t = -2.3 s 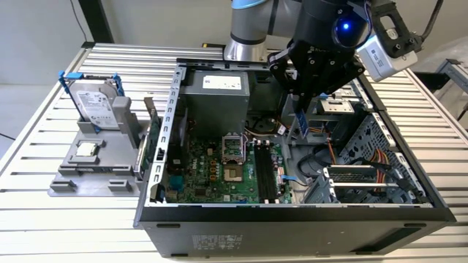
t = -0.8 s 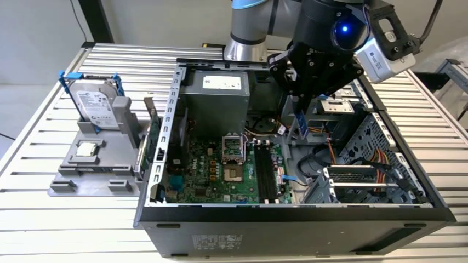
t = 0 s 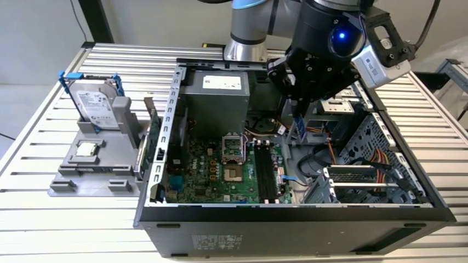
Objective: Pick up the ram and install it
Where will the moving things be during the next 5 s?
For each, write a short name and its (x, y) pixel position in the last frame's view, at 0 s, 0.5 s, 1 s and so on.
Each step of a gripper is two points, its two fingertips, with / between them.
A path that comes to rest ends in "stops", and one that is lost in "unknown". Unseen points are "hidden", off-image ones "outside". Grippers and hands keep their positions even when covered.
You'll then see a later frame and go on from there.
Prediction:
blue RAM module: (296, 115) (295, 117) (295, 119) (294, 121) (293, 123) (292, 125) (292, 126) stops
gripper: (297, 114)/(297, 114) (297, 115)/(297, 115) (296, 117)/(296, 117) (295, 118)/(295, 118) (295, 120)/(295, 120) (294, 122)/(294, 122) (294, 123)/(294, 123) stops

